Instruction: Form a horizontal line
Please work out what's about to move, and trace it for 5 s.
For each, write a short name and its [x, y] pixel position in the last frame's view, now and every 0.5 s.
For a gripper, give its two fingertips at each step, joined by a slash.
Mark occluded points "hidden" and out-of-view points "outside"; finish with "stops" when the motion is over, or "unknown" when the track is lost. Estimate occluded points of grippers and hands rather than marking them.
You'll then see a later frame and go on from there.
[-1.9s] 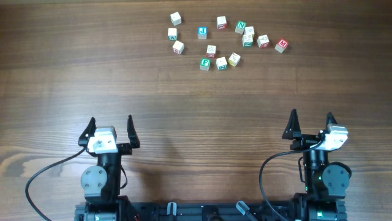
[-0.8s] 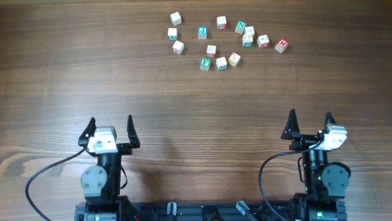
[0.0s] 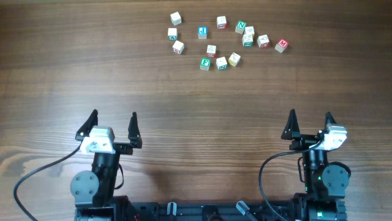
robot's left gripper: [97, 110]/[133, 113] [102, 86]/[139, 94] [103, 63]/[140, 75] [131, 40]/[166, 60] [147, 4]/[180, 18] [150, 20]/[181, 32] [151, 4]/[186, 14] [168, 15]/[196, 21] [173, 31]/[196, 36] [172, 41]/[189, 43] [175, 52]/[179, 52]

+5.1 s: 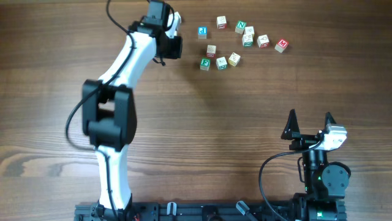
white letter block with red markings: hidden [168, 74] [151, 91] [147, 95] [134, 95] [128, 96] [127, 96] stops
robot's left gripper: [174, 51]/[178, 51] [167, 72]/[173, 72] [150, 89]/[155, 88] [146, 91]/[152, 91] [131, 93]/[137, 92] [122, 93]/[134, 92] [119, 91]/[132, 91] [114, 78]/[129, 77] [120, 73]/[133, 67] [174, 6]/[198, 3] [202, 43]/[222, 46]

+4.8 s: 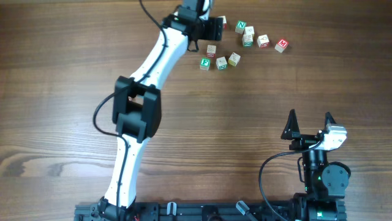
white letter block with red side: [211, 51] hidden hidden hidden [142, 84] [141, 90] stops
robot's left gripper: [201, 26]/[222, 29] [208, 48]/[212, 49] [181, 40]/[188, 41] [160, 76]/[166, 74] [136, 86]/[142, 84] [136, 89]/[143, 86] [132, 91]/[148, 84] [131, 82]/[153, 71] [118, 74]/[149, 58] [109, 87]/[142, 71] [105, 88]/[139, 71]
robot's right gripper: [293, 110]/[326, 112] [293, 110]/[326, 112] [293, 110]/[326, 112] [293, 110]/[326, 112] [293, 110]/[326, 112] [293, 110]/[326, 112] [293, 110]/[326, 112] [293, 110]/[326, 112] [291, 109]/[323, 110] [284, 106]/[302, 111] [263, 82]/[279, 91]

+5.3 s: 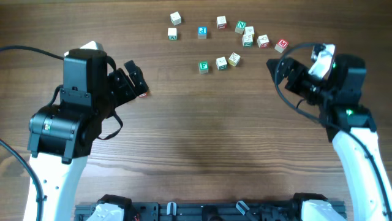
white letter block with green side: [247, 41] [247, 41] hidden hidden hidden hidden [202, 52] [181, 71] hidden hidden hidden
robot's left gripper: [106, 88]/[139, 72] [106, 88]/[139, 72] [106, 88]/[139, 72] [106, 89]/[140, 73] [107, 90]/[140, 74] [107, 90]/[140, 74] [107, 90]/[140, 74] [107, 90]/[140, 74] [107, 90]/[140, 74] [81, 126]/[119, 111] [62, 148]/[102, 128]
robot's right gripper: [269, 62]/[288, 73] [248, 19]/[274, 27] [233, 26]/[258, 32] [228, 36]/[253, 39] [237, 37]/[249, 39] [238, 31]/[245, 33] [191, 51]/[198, 51] [175, 71]/[181, 70] [167, 80]/[173, 79] [163, 83]/[169, 82] [159, 85]/[166, 83]

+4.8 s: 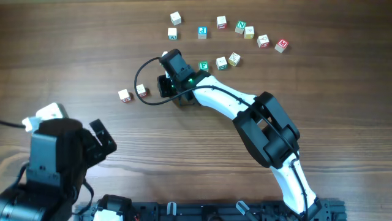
robot's left gripper: [63, 145]/[103, 125] [62, 149]/[102, 129] [62, 149]/[102, 129] [73, 130]/[94, 118] [81, 99]/[81, 98] [75, 88]/[75, 88] [100, 92]/[100, 92] [108, 91]/[108, 91] [113, 103]/[113, 103] stops
robot's right gripper: [160, 85]/[167, 84] [155, 85]/[169, 82] [150, 87]/[175, 81] [158, 80]/[182, 78] [181, 80]/[193, 80] [182, 81]/[194, 81] [182, 79]/[191, 79] [182, 78]/[186, 78] [181, 77]/[185, 77] [181, 87]/[184, 87] [181, 85]/[183, 85]

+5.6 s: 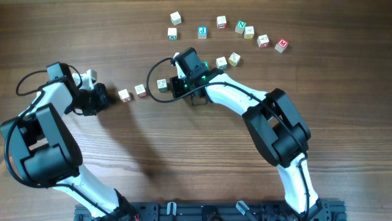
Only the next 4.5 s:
white letter block with green side: [162, 85] [161, 86] [159, 86] [157, 87] [154, 88] stops
robot's left gripper: [115, 101]/[115, 101] [117, 95]/[118, 95] [118, 95]/[118, 95] [121, 95]/[121, 95] [123, 93]/[123, 93] [122, 93]/[122, 93] [109, 102]/[109, 102] [86, 113]/[98, 90] stops
robot's right gripper: [174, 87]/[174, 87] [167, 87]/[168, 87] [169, 86]/[170, 86] [167, 85]/[168, 85] [164, 90]/[164, 89] [163, 93]/[163, 93] [163, 102]/[163, 102] [146, 97]/[146, 97] [150, 86]/[150, 86] [147, 56]/[147, 56]

